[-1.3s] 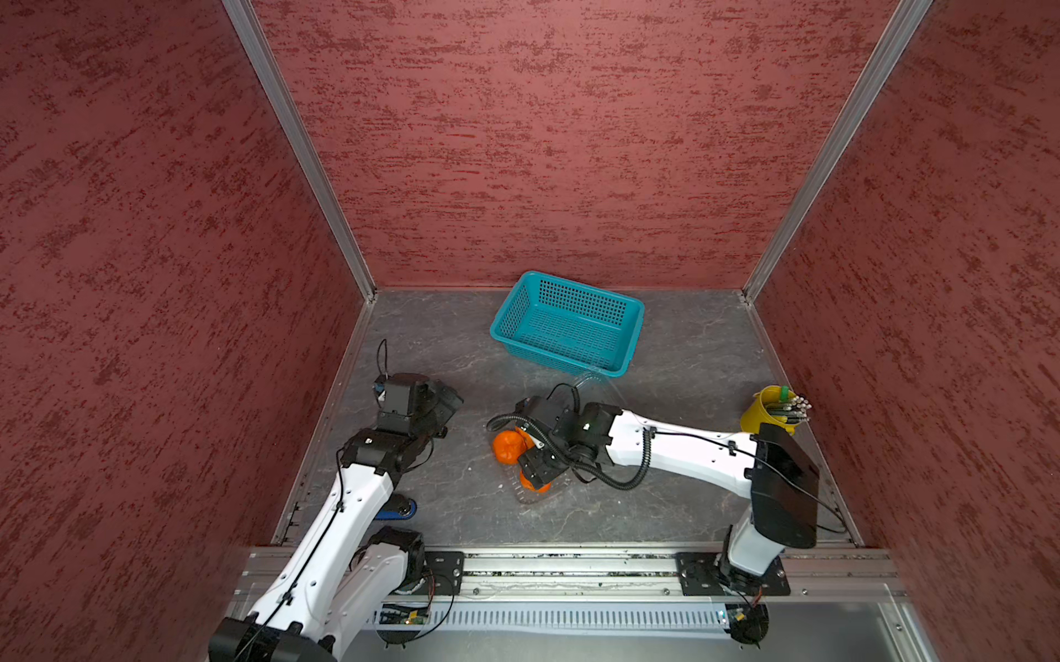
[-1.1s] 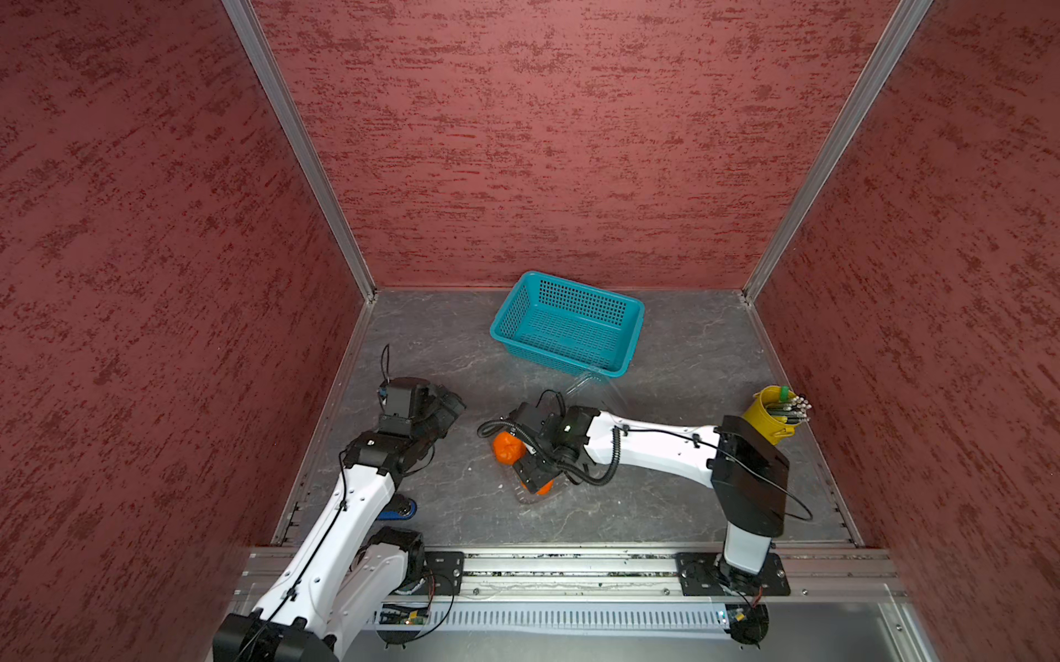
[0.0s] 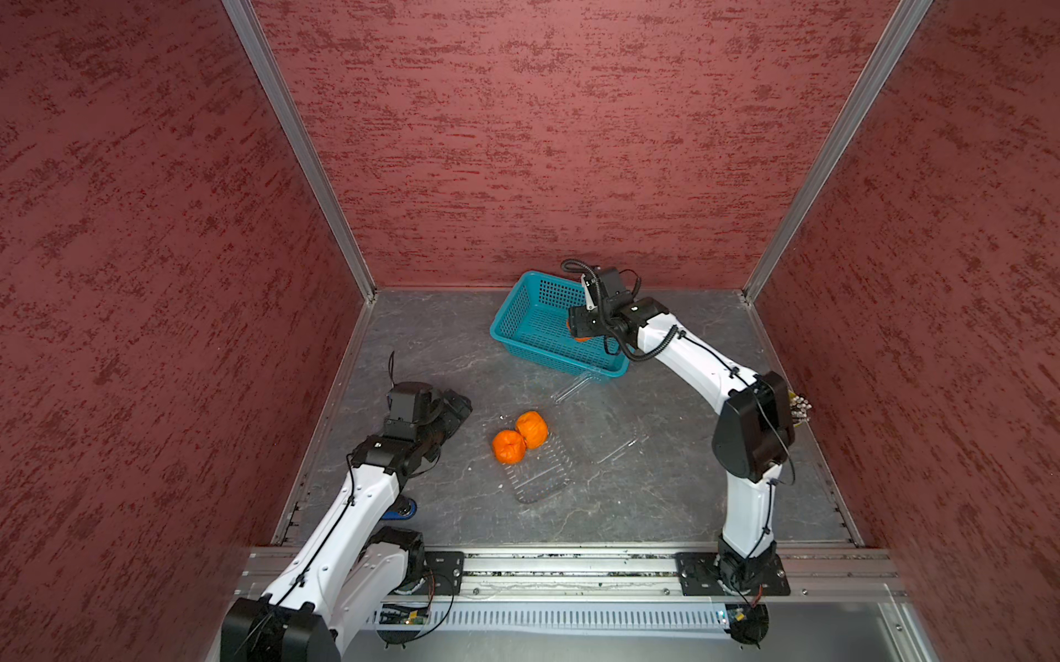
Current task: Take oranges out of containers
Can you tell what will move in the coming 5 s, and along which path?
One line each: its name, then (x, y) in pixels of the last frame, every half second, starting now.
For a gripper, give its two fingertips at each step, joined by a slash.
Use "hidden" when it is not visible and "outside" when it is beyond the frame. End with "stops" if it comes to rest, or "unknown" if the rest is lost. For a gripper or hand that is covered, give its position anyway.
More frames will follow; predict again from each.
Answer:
orange: (532, 429) (532, 429) (529, 429) (527, 426) hidden hidden (535, 430) hidden (537, 430) (539, 432) (553, 374)
orange: (508, 447) (508, 447) (508, 447) (507, 444) (504, 441) (505, 440) (508, 439) (508, 441) (505, 445) (511, 450) (522, 469)
robot's right gripper: (570, 322)/(595, 319) (558, 336)/(585, 330) (515, 431)/(538, 415) (522, 438)/(546, 421) (516, 427)/(537, 413) (520, 423)/(533, 415) (523, 417)/(535, 410) (523, 426)/(541, 413) (520, 431)/(541, 417) (523, 430)/(540, 418) (532, 380)/(552, 371)

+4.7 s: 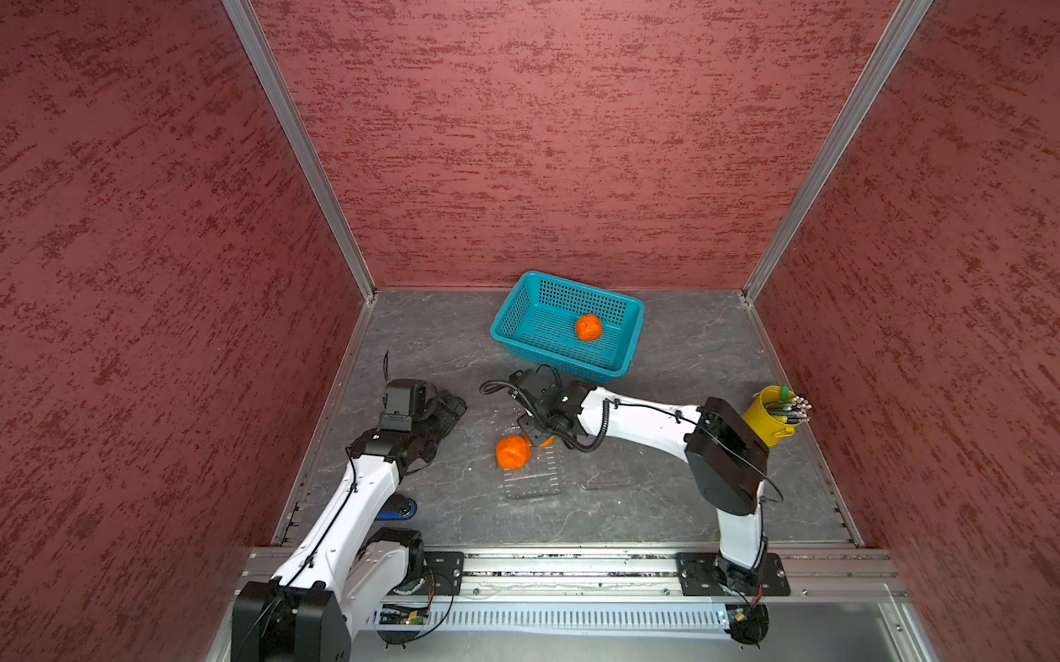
orange: (540, 432) (560, 344) (591, 354) hidden (598, 361) stops
orange: (513, 452) (527, 478) (531, 480) (532, 480) (530, 485) (528, 474) (538, 438) (556, 373) (561, 343) stops
robot's left gripper: (439, 436)/(463, 402) (442, 437)/(466, 403) (444, 438)/(467, 405) (443, 432)/(466, 399) (442, 433)/(465, 399) (440, 433)/(463, 399) (440, 434)/(462, 400) (442, 436)/(464, 402) (442, 437)/(465, 403) (429, 400)/(459, 374) (400, 391)/(441, 379)
robot's right gripper: (529, 428)/(546, 416) (555, 339)/(575, 333) (573, 320)/(601, 317) (545, 365)/(573, 353) (517, 467)/(541, 446) (520, 488)/(541, 468) (530, 446)/(549, 432) (568, 310)/(591, 308) (568, 315)/(595, 313) (621, 340)/(660, 336) (672, 378)/(715, 380)

